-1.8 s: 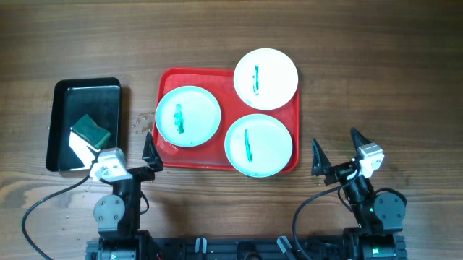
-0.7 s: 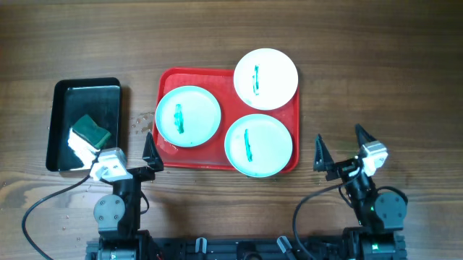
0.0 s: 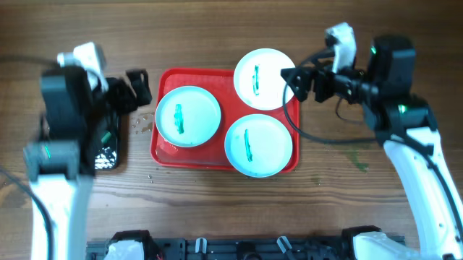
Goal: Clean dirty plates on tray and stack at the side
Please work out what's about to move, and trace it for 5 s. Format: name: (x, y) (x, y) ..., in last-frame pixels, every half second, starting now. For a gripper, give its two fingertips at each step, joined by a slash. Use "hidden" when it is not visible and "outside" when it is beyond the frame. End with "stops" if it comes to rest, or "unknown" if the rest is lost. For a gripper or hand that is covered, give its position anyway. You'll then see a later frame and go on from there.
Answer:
green sponge: (91, 131) (91, 131) (91, 131) (91, 132) (93, 133) (97, 136) (98, 136) (101, 138) (145, 126) (179, 123) (184, 122)
robot's left gripper: (105, 82)/(145, 71) (113, 60)/(151, 48) (65, 127)/(85, 105) (84, 145)/(97, 129) (78, 134)/(91, 123) (92, 142)/(100, 135) (87, 133)/(93, 128) (96, 137)/(96, 137) (143, 99)/(143, 99) (181, 123)/(181, 123) (174, 118)/(174, 118)
robot's right gripper: (280, 70)/(309, 57) (231, 90)/(261, 81) (217, 101)/(227, 100) (217, 110)/(219, 110) (217, 109)/(217, 109) (216, 109)/(217, 109) (216, 109)/(217, 109) (216, 108)/(216, 108) (220, 113)/(221, 113) (222, 110)/(222, 110) (220, 105)/(220, 105)

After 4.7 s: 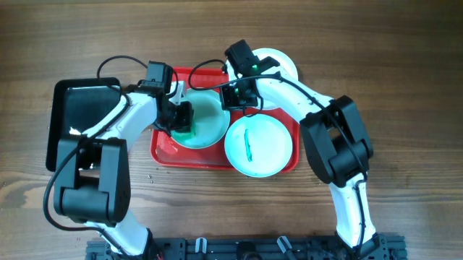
light blue plate: (198, 118) (195, 115) (193, 112) (190, 110) (188, 113) (189, 113) hidden (207, 78) (251, 78) (343, 103) (341, 108)
green sponge: (183, 126) (185, 119) (187, 111) (190, 105) (198, 109) (143, 103) (90, 114) (93, 112) (141, 106) (177, 100) (178, 93)
robot's left gripper: (189, 124)/(189, 124) (196, 123)/(196, 123) (178, 110)/(178, 110) (179, 105)/(179, 105) (201, 113)/(201, 113) (145, 97)/(145, 97) (85, 108)/(86, 108) (88, 105)/(88, 105) (150, 94)/(150, 94) (176, 91)/(176, 91) (177, 85)/(177, 85)
robot's right gripper: (225, 107)/(226, 107) (220, 105)/(221, 105) (220, 105)/(220, 105) (218, 106)/(219, 106) (217, 108)/(217, 108) (219, 110)/(220, 110) (224, 89)/(225, 89) (219, 74)/(220, 74) (305, 57)/(305, 57) (371, 124)/(372, 124) (322, 111)/(334, 116)

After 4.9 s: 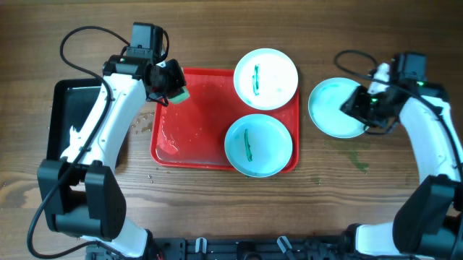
light blue plate: (258, 145) (235, 136) (212, 126) (198, 121) (191, 129) (188, 126) (190, 127) (188, 124) (187, 121) stops
green sponge: (178, 93) (177, 94) (176, 96) (176, 105) (179, 121) (184, 129) (190, 135) (183, 129) (176, 123) (184, 119) (163, 108)
robot's left gripper: (177, 85)/(177, 85) (177, 85)/(177, 85) (177, 85)/(177, 85) (177, 97)/(177, 97) (182, 118)/(183, 118) (187, 134)/(187, 134) (194, 133)/(194, 133) (177, 132)/(177, 132) (180, 117)/(180, 117) (202, 125)/(202, 125) (159, 96)/(159, 96)
robot's right gripper: (341, 108)/(351, 114) (285, 142)/(296, 142) (262, 146)/(263, 146) (230, 118)/(230, 118) (222, 124)/(223, 124) (221, 124)/(221, 124) (221, 123)/(221, 123) (221, 122)/(221, 122) (221, 121)/(221, 121) (221, 120)/(221, 120) (215, 115)/(221, 115)

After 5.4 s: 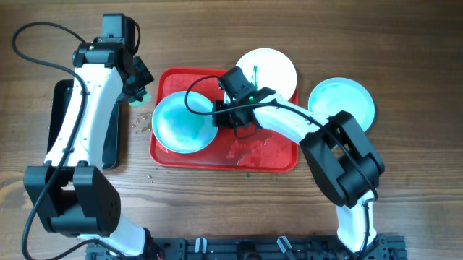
light blue plate: (185, 122) (210, 107) (235, 91) (284, 92) (340, 97) (340, 104) stops
white plate: (265, 79) (265, 79) (265, 79) (265, 79) (265, 79) (265, 79) (265, 79) (256, 93) (245, 112) (234, 130) (216, 120)
green sponge: (139, 97) (144, 97) (149, 97) (153, 97) (156, 97) (157, 97) (157, 97) (157, 97) (157, 97) (157, 97) (167, 100)
robot's left gripper: (135, 89)/(135, 89) (141, 88)/(141, 88) (147, 91)/(147, 91) (153, 91)/(153, 91) stops
robot's right gripper: (216, 121)/(216, 121) (255, 99)/(255, 99) (259, 88)/(260, 88) (338, 69)/(339, 69) (384, 113)/(384, 113) (352, 115)/(371, 127) (297, 94)/(311, 98) (284, 110)/(285, 110) (248, 107)/(267, 99) (261, 117)/(261, 117) (231, 112)/(232, 112)

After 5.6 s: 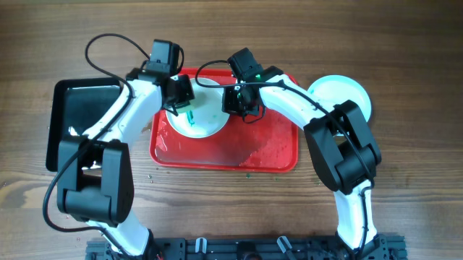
white plate: (198, 108) (198, 109) (197, 110) (197, 111) (196, 108) (195, 110) (204, 113) (242, 96) (257, 84) (283, 88) (348, 98)
green sponge: (182, 104) (188, 110) (194, 115) (197, 118) (190, 109) (184, 112) (177, 90) (166, 89) (161, 99) stops
robot's left gripper: (183, 97)/(183, 97) (193, 116)/(193, 116) (187, 102)/(187, 102) (214, 124)/(214, 124) (183, 106)/(183, 106) (195, 103)/(195, 103) (196, 103)/(196, 103) (158, 87)/(158, 87) (157, 92)/(157, 92) stops
robot's right gripper: (228, 112)/(228, 112) (227, 112)/(227, 112) (228, 110)/(229, 110) (226, 112)/(226, 112) (226, 112)/(226, 112) (226, 112)/(226, 112) (227, 115)/(228, 115) (278, 88)/(279, 88) (273, 85)/(273, 85) (333, 69)/(333, 69) (375, 117)/(375, 117)

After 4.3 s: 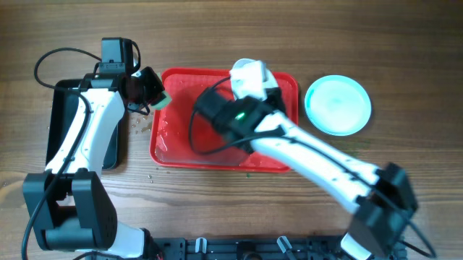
white plate: (253, 84) (318, 94) (344, 101) (339, 105) stops
green sponge: (161, 99) (161, 99) (133, 111) (87, 132) (85, 142) stops
robot's left gripper: (157, 92)/(157, 92) (157, 92)/(157, 92) (151, 92)/(151, 92) (77, 127)/(78, 125) (60, 140)/(88, 114) (61, 140)/(88, 114) (61, 140)/(88, 114) (61, 140)/(88, 114) (61, 140)/(88, 114) (42, 108)/(82, 83) (108, 130)/(152, 133)
robot's right gripper: (278, 90)/(278, 90) (385, 96)/(385, 96) (356, 123)/(371, 137) (350, 98)/(375, 118) (329, 107)/(358, 118) (325, 81)/(362, 92) (327, 111)/(369, 103) (319, 136)/(354, 130) stops

